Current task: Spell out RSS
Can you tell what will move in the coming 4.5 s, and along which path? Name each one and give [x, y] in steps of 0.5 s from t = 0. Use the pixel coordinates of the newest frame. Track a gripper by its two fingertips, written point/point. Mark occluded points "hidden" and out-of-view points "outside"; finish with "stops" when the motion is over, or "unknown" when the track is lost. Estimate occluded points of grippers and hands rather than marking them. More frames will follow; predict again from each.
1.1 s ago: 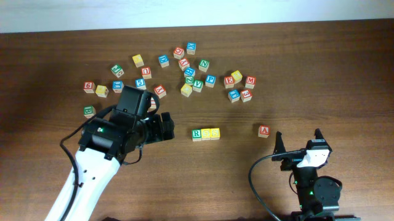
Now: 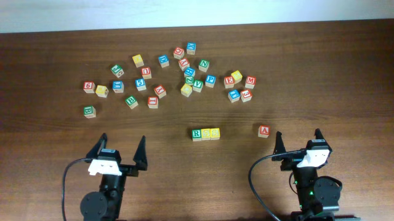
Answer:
robot's left gripper: [106, 135]/[140, 137] [91, 143]/[125, 139] stops

